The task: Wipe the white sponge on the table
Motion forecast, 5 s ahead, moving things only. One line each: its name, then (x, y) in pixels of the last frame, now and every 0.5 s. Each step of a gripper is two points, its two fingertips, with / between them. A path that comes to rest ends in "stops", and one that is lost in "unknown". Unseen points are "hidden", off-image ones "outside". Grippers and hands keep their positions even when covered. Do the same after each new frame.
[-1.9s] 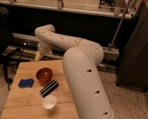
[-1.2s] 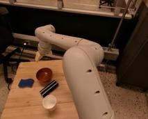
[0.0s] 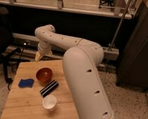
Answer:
blue sponge: (26, 83) (26, 83) (26, 83) (26, 83) (26, 83) (26, 83) (26, 83) (26, 83) (25, 84) (22, 84) (23, 83)
robot's right gripper: (37, 62)/(50, 56) (37, 62)/(50, 56) (29, 68)/(40, 59) (21, 76)/(31, 65) (18, 82)/(26, 69) (18, 87)/(26, 74) (20, 88)/(27, 76) (22, 87)/(26, 79) (22, 86)/(24, 81) (18, 86)/(21, 81) (21, 84)/(23, 79)

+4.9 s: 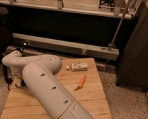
blue sponge: (23, 83) (26, 79) (29, 83) (32, 87) (32, 91) (27, 93) (23, 94) (19, 93) hidden (24, 81) hidden
robot's right gripper: (20, 84)/(23, 80) (24, 79)/(26, 75) (33, 78)/(36, 74) (34, 85)/(36, 81) (30, 93)/(32, 88) (24, 95)/(26, 90) (19, 96)/(22, 91) (17, 93)/(19, 89) (17, 88)/(19, 84) (24, 81)/(26, 77) (29, 77)/(31, 73)

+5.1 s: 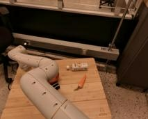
blue sponge: hidden hidden (37, 82) (35, 87) (31, 90) (26, 92) (22, 93) (18, 92) (17, 91) hidden hidden
robot's right gripper: (30, 77)/(33, 72) (35, 78)/(37, 74) (36, 83)/(38, 79) (33, 89)/(36, 84) (29, 92)/(31, 87) (23, 94)/(25, 89) (19, 95)/(21, 90) (16, 94)/(18, 89) (16, 92)/(17, 87) (17, 86)/(19, 82) (23, 82)/(25, 77)

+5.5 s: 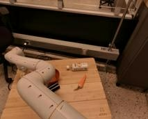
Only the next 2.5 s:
blue sponge: hidden hidden hidden hidden (38, 81) (36, 85)
robot's right gripper: (29, 77)/(32, 73) (34, 76)/(36, 71) (37, 77)/(39, 72) (38, 79)/(40, 74) (36, 83)/(39, 78) (34, 86)/(36, 81)

